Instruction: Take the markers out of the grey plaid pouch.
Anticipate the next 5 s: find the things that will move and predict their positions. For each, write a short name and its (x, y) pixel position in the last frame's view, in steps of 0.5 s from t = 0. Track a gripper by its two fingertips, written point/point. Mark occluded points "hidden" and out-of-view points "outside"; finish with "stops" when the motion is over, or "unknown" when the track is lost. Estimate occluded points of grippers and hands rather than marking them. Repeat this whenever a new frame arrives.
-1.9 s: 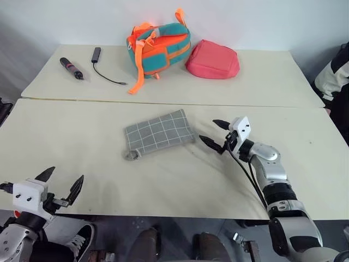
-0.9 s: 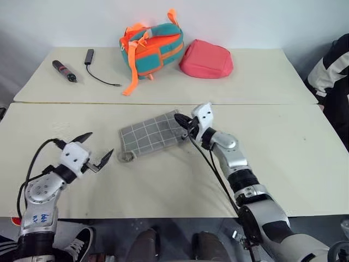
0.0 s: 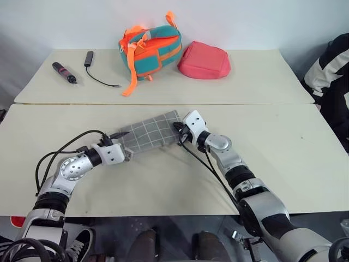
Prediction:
grey plaid pouch: (152, 133) (152, 131) (166, 128) (173, 125) (179, 125) (181, 126) (181, 127) (180, 129) (175, 134) (170, 139) (167, 139)
left gripper: (130, 132)/(131, 152) (133, 136)/(130, 142) (149, 134)/(146, 140) (157, 131)/(153, 136) (162, 131)/(158, 136) (163, 132)/(159, 137) (163, 133)/(160, 138) (162, 135)/(159, 139) (155, 139)/(152, 144) (149, 144)/(146, 148) (145, 146)/(143, 149)
right gripper: (174, 122)/(173, 124) (181, 124)/(175, 131) (167, 135)/(157, 152) (181, 150)/(170, 167) (169, 154)/(160, 164) (163, 151)/(159, 155) (163, 151)/(162, 153) (167, 153)/(166, 154) (176, 151)/(175, 153) (185, 149)/(184, 151) (192, 142)/(191, 145)

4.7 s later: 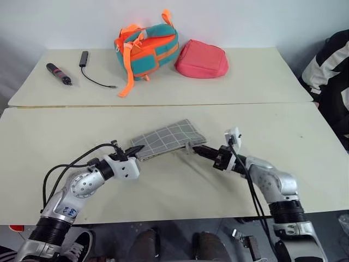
grey plaid pouch: (167, 140) (166, 139) (166, 138) (171, 138) (174, 138) (178, 138) (183, 138) (189, 138) (196, 138) (204, 145) (207, 153)
left gripper: (145, 145)/(142, 149) (145, 146)/(143, 149) (146, 147)/(143, 150) (149, 142)/(147, 146) (151, 141)/(149, 145) (153, 140)/(151, 144) (157, 142)/(157, 147) (162, 143)/(162, 151) (168, 144)/(170, 149) (179, 152)/(181, 154) (183, 157)/(185, 159)
right gripper: (193, 147)/(192, 148) (192, 139)/(190, 143) (191, 131)/(189, 137) (183, 133)/(182, 136) (181, 135)/(180, 137) (181, 143)/(181, 145) (179, 141)/(179, 143) (178, 139)/(178, 141) (180, 136)/(180, 139) (191, 143)/(191, 147) (197, 151)/(199, 155)

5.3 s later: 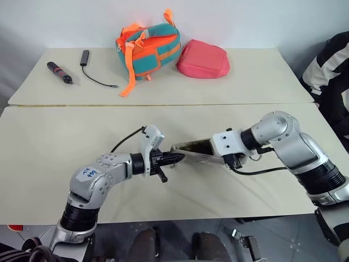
grey plaid pouch: (207, 153) (205, 149) (206, 148) (206, 147) (204, 144) (198, 139) (175, 121) (164, 112) (173, 116) (183, 131) (188, 142)
green highlighter marker: hidden hidden hidden hidden (201, 145) (192, 131) (213, 117) (239, 144) (233, 145) stops
left gripper: (183, 154)/(185, 156) (181, 151)/(183, 153) (182, 152)/(185, 153) (183, 153)/(185, 154) (182, 152)/(184, 153) (178, 147)/(180, 149) (160, 134)/(162, 136) (151, 129)/(154, 130) (155, 132)/(158, 133) (164, 143)/(167, 145) (167, 153)/(170, 155)
right gripper: (196, 151)/(198, 156) (191, 146)/(193, 153) (191, 147)/(193, 153) (191, 148)/(192, 152) (191, 143)/(192, 147) (187, 126)/(187, 132) (210, 112)/(209, 119) (232, 137)/(232, 144) (222, 127)/(219, 142) (193, 106)/(193, 111) (195, 135)/(196, 139)

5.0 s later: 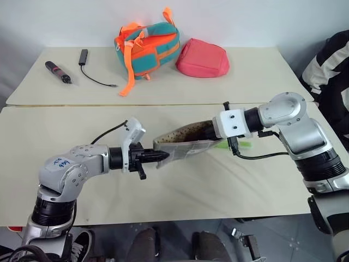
grey plaid pouch: (188, 142) (187, 143) (187, 144) (184, 147) (185, 148) (185, 149) (187, 147) (186, 145) (187, 146) (185, 147) (184, 148)
left gripper: (167, 153)/(170, 155) (168, 152)/(171, 154) (169, 151)/(171, 153) (168, 158)/(170, 160) stops
right gripper: (195, 135)/(196, 139) (189, 139)/(191, 145) (183, 143)/(186, 150) (177, 150)/(181, 157) (174, 150)/(178, 157) (173, 152)/(176, 157) (180, 150)/(182, 153) (188, 141)/(189, 146) (182, 144)/(184, 149) (178, 148)/(180, 152) (174, 151)/(176, 155)

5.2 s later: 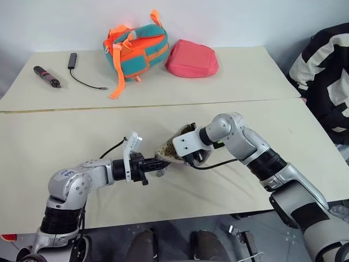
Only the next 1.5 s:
grey plaid pouch: (184, 148) (180, 141) (165, 122) (150, 112)
red-capped marker: hidden (187, 139) (185, 113) (229, 129)
left gripper: (168, 160)/(170, 163) (162, 153)/(165, 155) (143, 130)/(145, 132) (128, 118)/(129, 122)
right gripper: (172, 153)/(174, 157) (180, 136)/(181, 141) (180, 109)/(180, 115) (220, 126)/(220, 129)

